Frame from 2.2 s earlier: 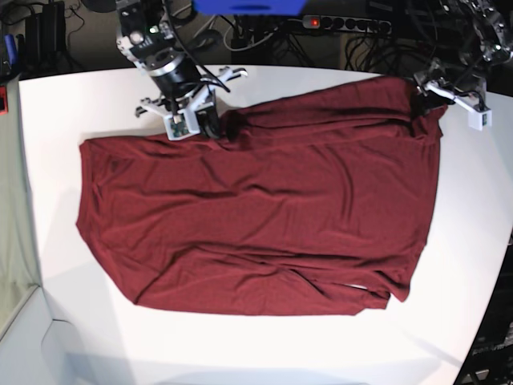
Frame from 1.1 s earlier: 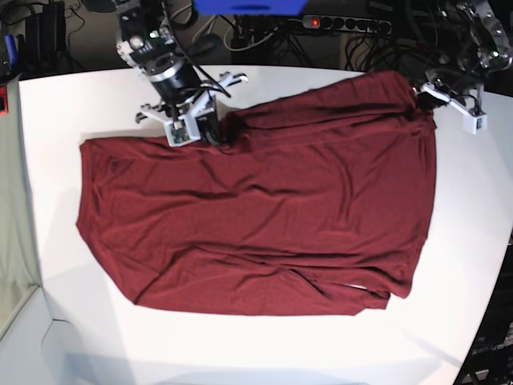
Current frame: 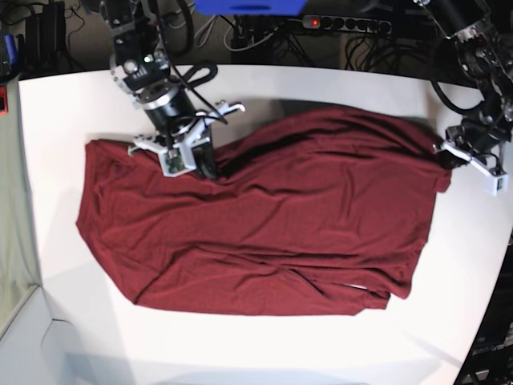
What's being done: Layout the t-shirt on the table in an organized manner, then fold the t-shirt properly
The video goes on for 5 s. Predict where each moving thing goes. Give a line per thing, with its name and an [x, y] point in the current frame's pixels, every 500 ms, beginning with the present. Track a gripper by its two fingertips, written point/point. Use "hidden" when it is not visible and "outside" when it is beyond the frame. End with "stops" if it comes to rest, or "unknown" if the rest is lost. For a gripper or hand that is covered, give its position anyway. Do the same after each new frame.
dark red long-sleeved t-shirt: [265, 213] [258, 226] [254, 233] stops
robot's left gripper: [446, 163]/[444, 164] [446, 195]/[444, 195] [445, 232]/[443, 233] [442, 235]/[440, 236] [421, 228]/[419, 229] [443, 211]/[415, 217] [438, 184]/[411, 192] [417, 194]/[413, 196] [425, 200]/[423, 200] [430, 204]/[428, 204] [436, 204]/[433, 205]
robot's right gripper: [214, 174]/[213, 175] [209, 201]/[208, 201] [206, 205]/[204, 206] [201, 208]/[200, 208] [196, 206]/[194, 207] [202, 197]/[176, 207] [199, 186]/[173, 196] [158, 184]/[132, 189] [154, 161]/[129, 168] [140, 153]/[115, 162] [133, 155]/[114, 161]

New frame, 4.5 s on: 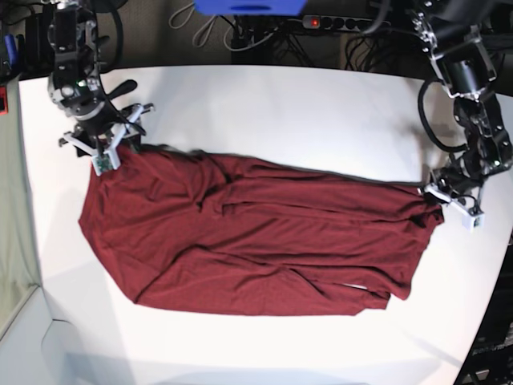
dark red long-sleeved t-shirt: [250, 234] [251, 233] [252, 230] [255, 222] [260, 206] [265, 188] [268, 181] [269, 175] [270, 171] stops
robot's left gripper: [430, 204]/[428, 204] [436, 204]/[433, 205] [444, 204]/[442, 205] [444, 173]/[441, 173] [462, 163]/[459, 163] [461, 150]/[459, 150] [458, 135]/[455, 134] [464, 125]/[461, 124] [462, 113]/[459, 113] [470, 111]/[452, 106] [505, 134]/[474, 131]
robot's right gripper: [140, 153]/[115, 162] [133, 155]/[114, 161] [114, 152]/[112, 153] [112, 142]/[110, 143] [114, 123]/[112, 124] [110, 97]/[108, 98] [114, 89]/[112, 90] [115, 84]/[113, 85] [115, 84]/[113, 85] [119, 81]/[108, 88] [115, 94]/[87, 109]

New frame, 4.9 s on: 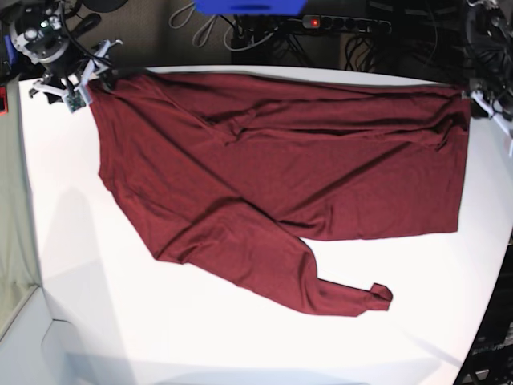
robot's left gripper: [500, 116]/[474, 113] [510, 182]/[479, 184] [474, 223]/[445, 226] [457, 237]/[430, 243] [457, 231]/[430, 235] [459, 227]/[432, 234] [463, 224]/[437, 234] [447, 229]/[439, 231] [443, 230]/[442, 230] stops
robot's right gripper: [112, 91]/[89, 104] [96, 136]/[66, 146] [118, 223]/[88, 231] [142, 245]/[116, 252] [142, 242]/[116, 249] [143, 239]/[118, 246] [142, 235]/[117, 242] [144, 240]/[118, 246] [158, 236]/[133, 241] [164, 234]/[161, 234] [144, 234]/[142, 234]

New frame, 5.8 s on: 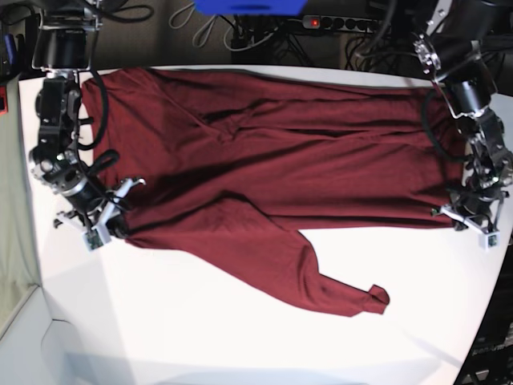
dark red long-sleeved t-shirt: [269, 165] [269, 164] [268, 164] [268, 164] [268, 160] [267, 154] [265, 146] [264, 144] [262, 143] [260, 142] [259, 140]
robot's left gripper: [457, 230]/[456, 230] [458, 222]/[457, 222] [463, 231]/[461, 230] [481, 222]/[479, 223] [478, 210]/[477, 210] [475, 189]/[473, 189] [477, 175]/[476, 175] [471, 156]/[469, 156] [464, 149]/[462, 149] [455, 147]/[453, 147] [454, 147]/[452, 147]
robot's right gripper: [126, 237]/[124, 237] [126, 229]/[124, 230] [119, 228]/[117, 229] [122, 222]/[120, 223] [112, 224]/[111, 225] [120, 205]/[118, 205] [122, 182]/[120, 183] [124, 168]/[122, 169] [131, 157]/[129, 158] [112, 156]/[111, 156] [114, 146]/[112, 147]

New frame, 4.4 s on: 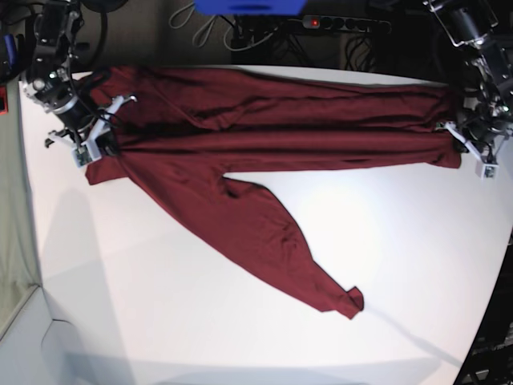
dark red long-sleeved t-shirt: [261, 142] [259, 140] [257, 140] [256, 140] [256, 140] [256, 140] [256, 140] [256, 140] [256, 139] [255, 138] [254, 134]
robot's left gripper: [456, 148]/[455, 148] [454, 147]/[453, 146] [455, 146]/[446, 145] [452, 147]/[439, 145] [451, 147]/[438, 146] [451, 148]/[438, 146] [451, 147]/[438, 146] [451, 147]/[438, 146] [447, 146]/[433, 145] stops
robot's right gripper: [117, 155]/[115, 156] [112, 151]/[110, 152] [114, 140]/[109, 142] [111, 155]/[91, 165] [161, 212]/[142, 224] [220, 248]/[203, 258] [220, 249]/[203, 256] [222, 245]/[205, 251] [217, 242]/[216, 242] [229, 227]/[228, 228] [233, 236]/[232, 237]

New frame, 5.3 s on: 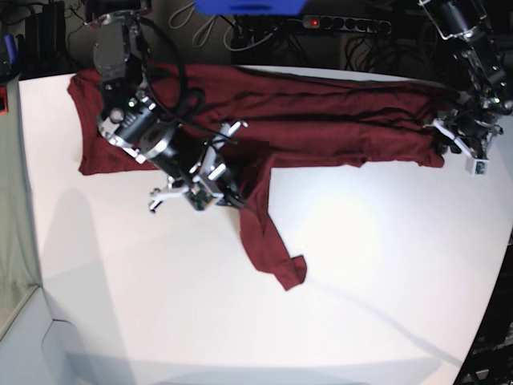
robot's left gripper: [445, 146]/[432, 145] [445, 147]/[432, 145] [445, 147]/[432, 145] [445, 147]/[432, 145] [457, 148]/[424, 142] [490, 148]/[457, 148] [466, 200]/[429, 202] [315, 241]/[278, 227] [275, 237]/[241, 222] [266, 229]/[247, 221] [304, 258]/[304, 258]
robot's right gripper: [242, 204]/[241, 205] [276, 137]/[275, 138] [296, 95]/[295, 96] [304, 73]/[297, 89] [292, 74]/[279, 98] [292, 76]/[279, 100] [287, 76]/[274, 100] [221, 123]/[203, 143] [187, 141]/[167, 158] stops

